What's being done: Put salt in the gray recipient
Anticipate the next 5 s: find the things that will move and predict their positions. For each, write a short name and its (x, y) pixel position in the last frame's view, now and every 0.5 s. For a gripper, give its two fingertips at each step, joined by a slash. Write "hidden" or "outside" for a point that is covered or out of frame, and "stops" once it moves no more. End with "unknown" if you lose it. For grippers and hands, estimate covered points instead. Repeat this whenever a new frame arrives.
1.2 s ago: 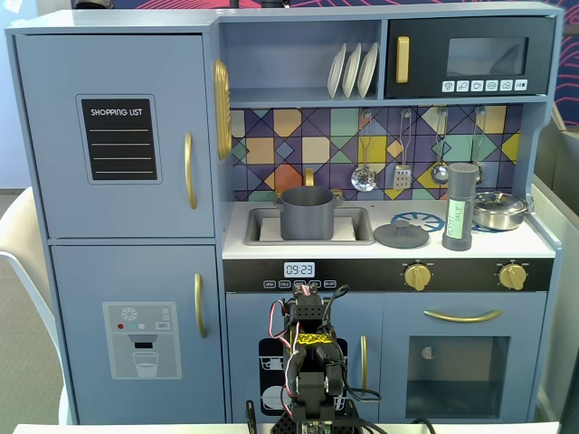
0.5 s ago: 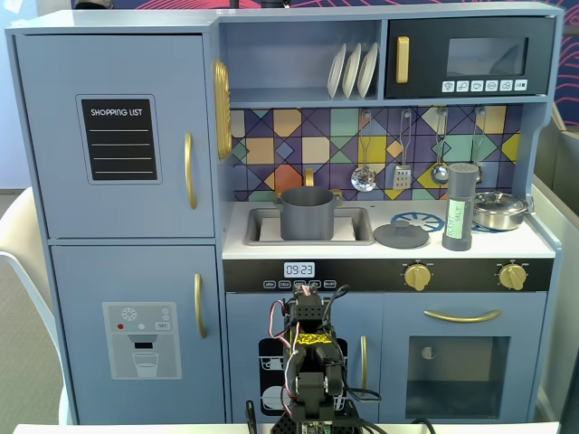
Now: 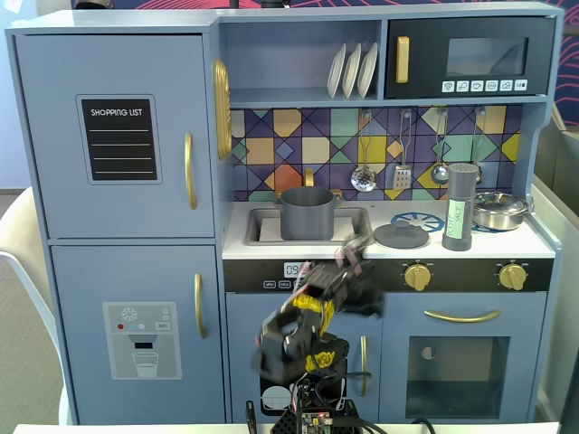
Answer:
gray salt shaker: (460, 207) (460, 207) (460, 207) (460, 207) (453, 183) (388, 150) (314, 146) (282, 153) (273, 153) (279, 154) (288, 161)
black robot gripper: (375, 295)/(383, 295) (434, 230)/(452, 225) (451, 216)/(478, 213) (451, 206)/(482, 206) (444, 177)/(475, 175) (380, 140)/(404, 151) (316, 131)/(322, 157) (293, 140)/(283, 165) (288, 140)/(272, 165) (293, 141)/(278, 165) (301, 149)/(286, 173)

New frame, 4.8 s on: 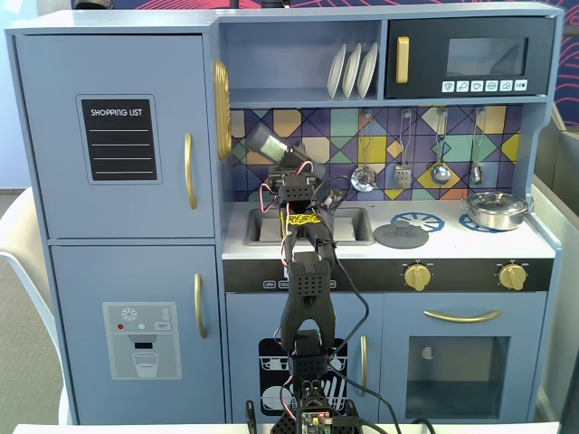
gray salt shaker: (286, 156) (291, 169) (315, 155) (421, 153) (444, 187) (454, 196) (459, 208) stops
black robot gripper: (299, 144)/(285, 168) (303, 156)/(288, 180) (317, 137)/(316, 166) (413, 140)/(440, 151) (434, 181)/(464, 180) (445, 190)/(475, 188) (451, 202)/(482, 200) (452, 201)/(482, 199) (450, 202)/(484, 200) (420, 222)/(455, 220) (346, 265)/(366, 264)

